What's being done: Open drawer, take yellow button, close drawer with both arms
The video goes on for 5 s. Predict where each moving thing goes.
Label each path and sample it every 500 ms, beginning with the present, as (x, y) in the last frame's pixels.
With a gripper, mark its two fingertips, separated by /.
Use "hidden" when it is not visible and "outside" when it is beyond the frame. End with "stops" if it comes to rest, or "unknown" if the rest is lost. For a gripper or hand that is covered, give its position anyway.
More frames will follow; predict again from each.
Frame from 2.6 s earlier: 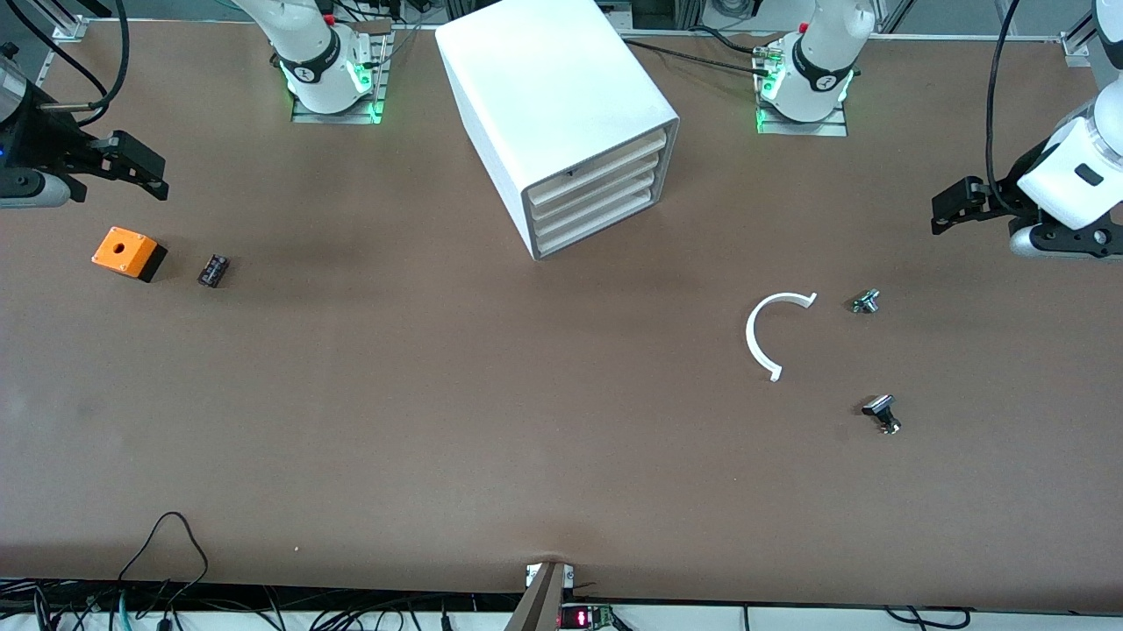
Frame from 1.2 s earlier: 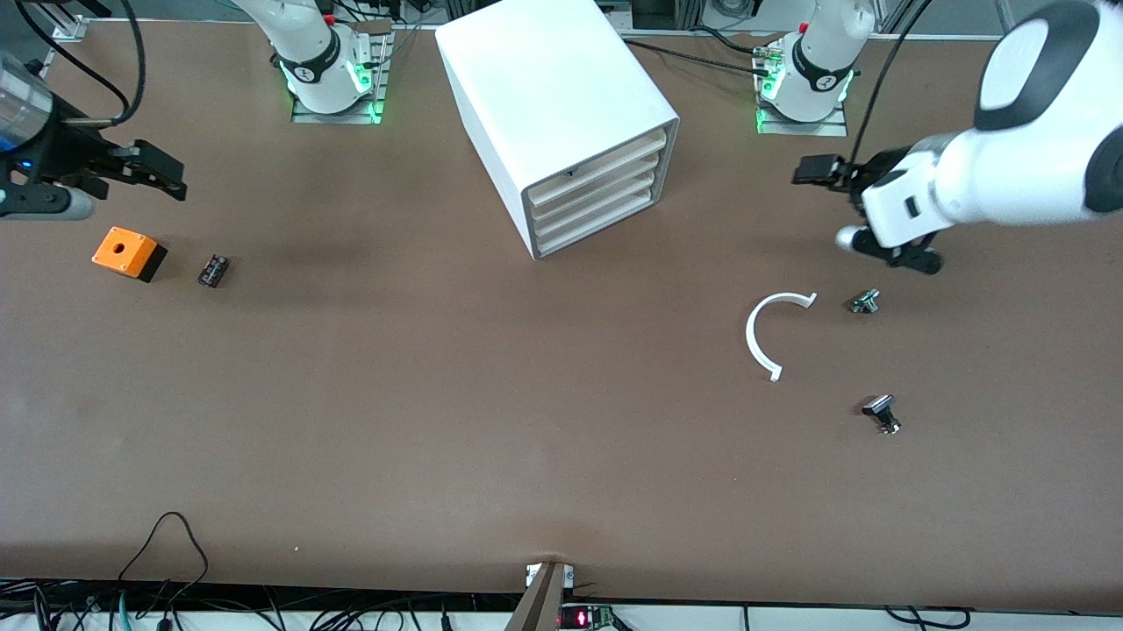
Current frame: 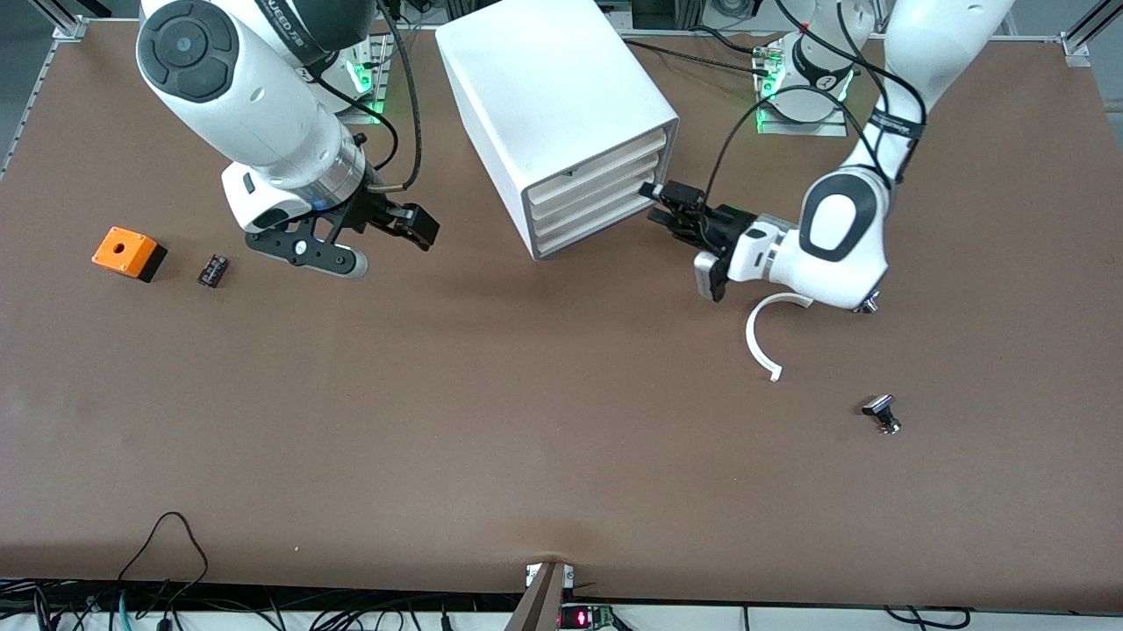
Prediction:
white drawer: (568, 119) (568, 119) (569, 120) (572, 125) (601, 170) (616, 194) (621, 202) stops
yellow-capped push button: hidden hidden hidden hidden (622, 200) (635, 224) (637, 240) stops
robot's left gripper: (641, 189)/(649, 213) (625, 161)/(629, 181) (620, 146)/(621, 161) (621, 151)/(621, 155) (663, 202)/(663, 206) (675, 221)/(678, 233) (711, 233)/(734, 259) (745, 249)/(789, 265) (816, 285)/(877, 298) (810, 305)/(872, 306) (777, 317)/(835, 305)
robot's right gripper: (364, 228)/(424, 244) (416, 225)/(472, 243) (473, 218)/(527, 242) (515, 226)/(568, 251) (541, 229)/(596, 250) (572, 228)/(623, 252) (603, 207)/(651, 232) (605, 216)/(652, 240) (604, 232)/(649, 256) (613, 239)/(643, 255) (621, 243)/(637, 251)

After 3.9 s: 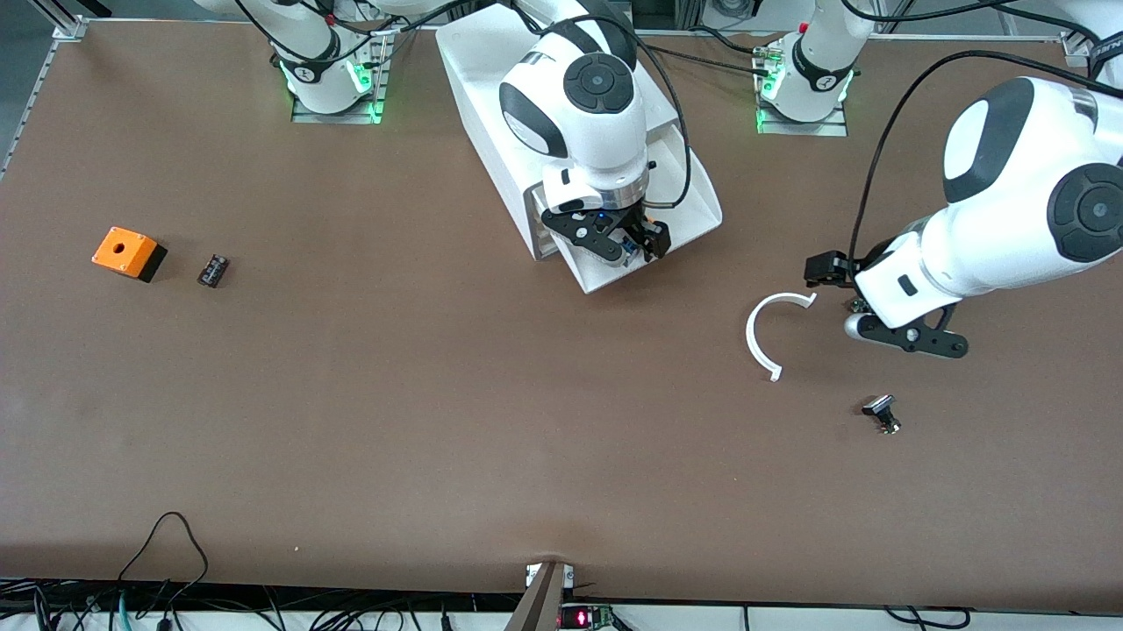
white drawer: (621, 202) (621, 202) (621, 202) (621, 202) (621, 202) (607, 180) (589, 152) (577, 134) (570, 122) stops
yellow-capped push button: (637, 240) (636, 239) (635, 237) (558, 256) (457, 281) (369, 297) (285, 311) (244, 316) (237, 314) (242, 318) (252, 319)
robot's left gripper: (808, 280)/(868, 294) (816, 304)/(878, 308) (777, 315)/(836, 305) (762, 315)/(818, 297) (675, 305)/(723, 287) (631, 266)/(679, 251) (606, 230)/(654, 217) (598, 207)/(645, 194) (588, 190)/(635, 179) (607, 219)/(657, 205) (733, 261)/(792, 260)
robot's right gripper: (603, 231)/(648, 256) (611, 238)/(644, 256) (622, 243)/(638, 251) (585, 265)/(602, 274) (453, 295)/(473, 298) (326, 317)/(347, 317) (251, 329)/(272, 327) (234, 329)/(253, 326) (235, 327)/(252, 323) (222, 324)/(239, 321) (203, 336)/(248, 325)

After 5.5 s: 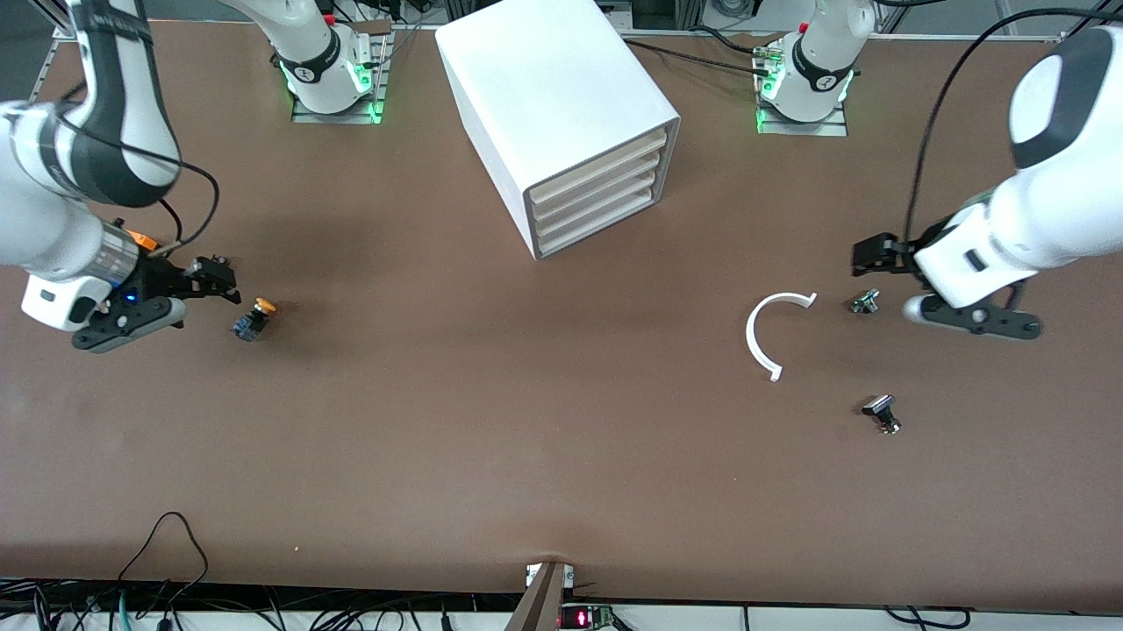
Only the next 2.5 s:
robot's left gripper: (854, 269)/(918, 282) (931, 255)/(1001, 268) (939, 241)/(1008, 251) (924, 235)/(993, 248) (919, 223)/(992, 238) (908, 228)/(980, 240)
robot's right gripper: (183, 322)/(235, 300) (144, 292)/(204, 275) (162, 256)/(228, 249) (131, 190)/(203, 186) (135, 182)/(206, 180) (116, 187)/(188, 188)

